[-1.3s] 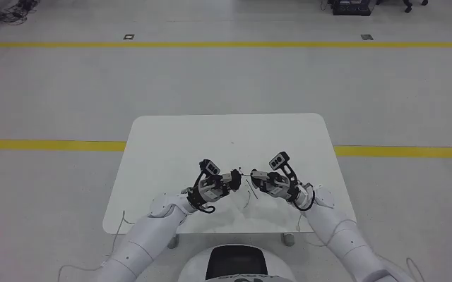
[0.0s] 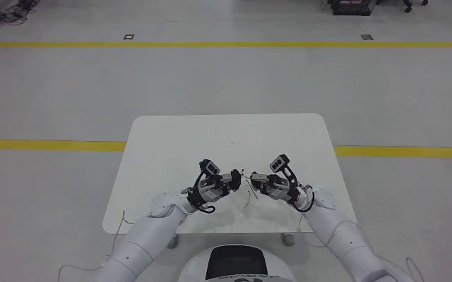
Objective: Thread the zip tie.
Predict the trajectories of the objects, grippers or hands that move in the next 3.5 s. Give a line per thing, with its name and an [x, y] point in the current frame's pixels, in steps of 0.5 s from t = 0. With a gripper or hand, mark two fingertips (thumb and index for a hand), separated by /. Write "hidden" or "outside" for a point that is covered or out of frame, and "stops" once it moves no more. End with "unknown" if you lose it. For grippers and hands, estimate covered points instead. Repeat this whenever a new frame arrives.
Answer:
robot's left gripper: [240, 175]/[240, 175] [240, 175]/[240, 175] [240, 175]/[240, 175] [240, 175]/[240, 175] [240, 175]/[240, 175] [240, 175]/[240, 175] [240, 175]/[240, 175] [230, 171]/[230, 170]
robot's right gripper: [250, 177]/[250, 177] [249, 178]/[249, 178] [249, 179]/[249, 179] [249, 180]/[249, 180] [250, 180]/[250, 180] [256, 178]/[256, 178] [273, 163]/[257, 179] [303, 153]/[283, 170]

